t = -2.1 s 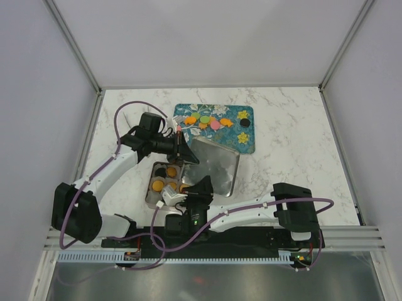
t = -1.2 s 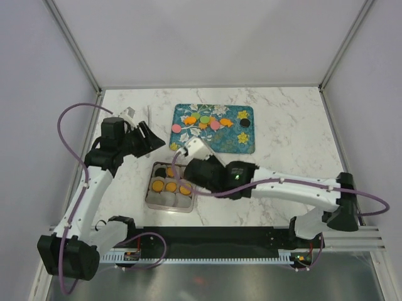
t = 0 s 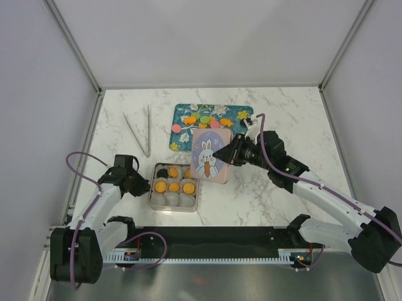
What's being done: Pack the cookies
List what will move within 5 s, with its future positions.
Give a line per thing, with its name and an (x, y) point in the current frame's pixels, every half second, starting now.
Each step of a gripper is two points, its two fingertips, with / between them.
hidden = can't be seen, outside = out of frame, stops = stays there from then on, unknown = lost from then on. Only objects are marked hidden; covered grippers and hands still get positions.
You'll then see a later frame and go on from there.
pink bunny tin lid: (211, 156) (204, 163) (199, 169) (194, 179) (193, 181) (195, 181) (196, 182) (197, 182) (200, 183) stops
square metal cookie tin: (174, 187) (186, 187) (197, 187) (197, 187) (197, 187) (197, 187) (198, 187) (200, 186) stops
robot's left gripper: (149, 189)/(150, 187) (167, 187)/(168, 186) (157, 173)/(162, 167) (156, 169)/(167, 161) (162, 178)/(174, 172) (162, 185)/(174, 177) (165, 185)/(177, 179) (166, 187)/(178, 180) (170, 187)/(182, 181) (172, 186)/(184, 181) (172, 185)/(185, 180)
robot's right gripper: (214, 154)/(215, 154) (211, 163)/(212, 163) (204, 168)/(205, 168) (199, 177)/(200, 177) (198, 178)/(199, 179) (201, 178)/(201, 178) (202, 178)/(202, 179) (203, 178)/(203, 179) (208, 179)/(210, 180) (219, 176)/(221, 178) (226, 178)/(230, 181)

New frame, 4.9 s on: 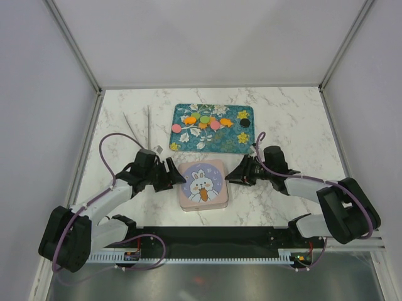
robot's left gripper: (172, 186)/(185, 180) (175, 182)/(188, 178) (179, 181)/(191, 177) (180, 180)/(193, 176) (181, 179)/(195, 175) (181, 178)/(195, 175) (182, 177)/(197, 175) (184, 173)/(200, 171) (185, 173)/(201, 171) (190, 166)/(206, 164) (192, 168)/(205, 166)
robot's right gripper: (226, 178)/(229, 180) (228, 175)/(237, 180) (222, 181)/(233, 184) (221, 182)/(231, 184) (221, 184)/(227, 185) (217, 190)/(225, 191) (223, 167)/(238, 169) (219, 167)/(234, 167) (217, 168)/(229, 168) (225, 177)/(233, 178) (222, 179)/(234, 181)

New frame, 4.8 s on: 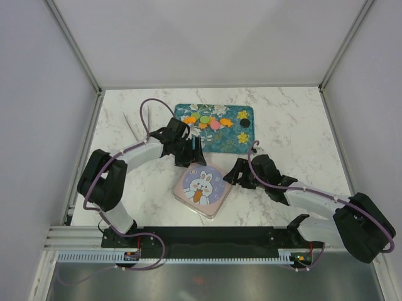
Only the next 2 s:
robot's left gripper: (192, 167)/(205, 165) (192, 169)/(204, 165) (191, 167)/(202, 163) (183, 143)/(198, 142) (161, 162)/(177, 166)
robot's right gripper: (224, 178)/(236, 181) (220, 178)/(233, 180) (216, 170)/(227, 171) (226, 144)/(244, 146) (254, 143)/(274, 146)

